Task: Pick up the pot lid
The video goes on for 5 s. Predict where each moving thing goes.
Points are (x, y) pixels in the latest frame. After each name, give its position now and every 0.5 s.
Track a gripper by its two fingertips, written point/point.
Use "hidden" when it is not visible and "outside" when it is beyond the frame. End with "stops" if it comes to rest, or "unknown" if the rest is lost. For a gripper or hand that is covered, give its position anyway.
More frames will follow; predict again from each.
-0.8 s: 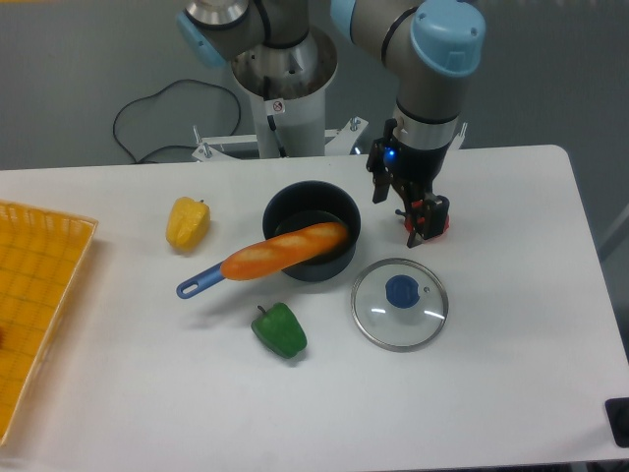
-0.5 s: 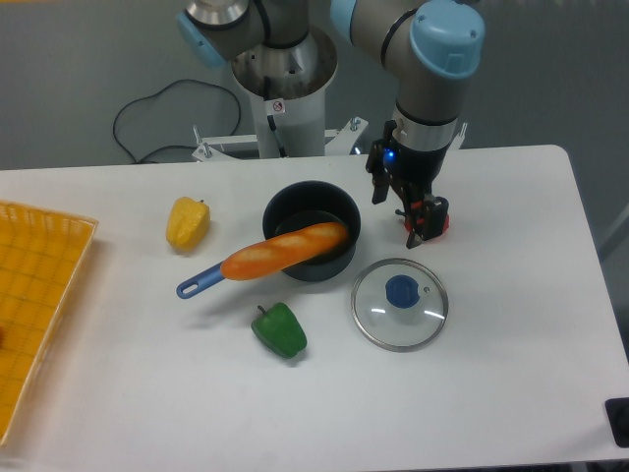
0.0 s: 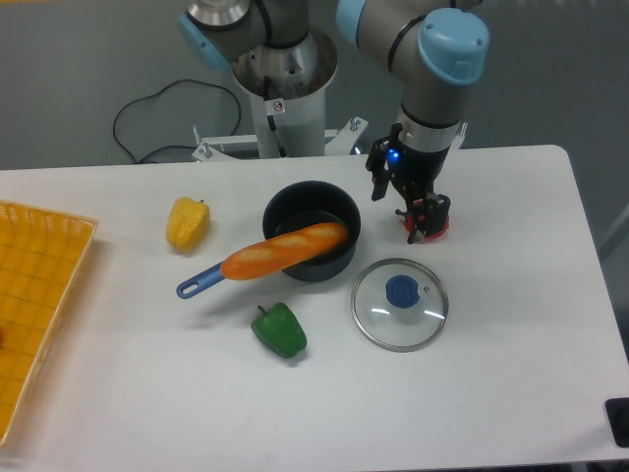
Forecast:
gripper: (408, 240)/(376, 200) (423, 238)/(384, 202) (435, 272)/(397, 236) (442, 289)/(422, 244) (430, 310)/(410, 265) (426, 314)/(407, 269) (419, 318)/(400, 274) (415, 320)/(396, 276) (413, 319)/(395, 278) (412, 314)/(399, 282) (408, 307)/(401, 290)

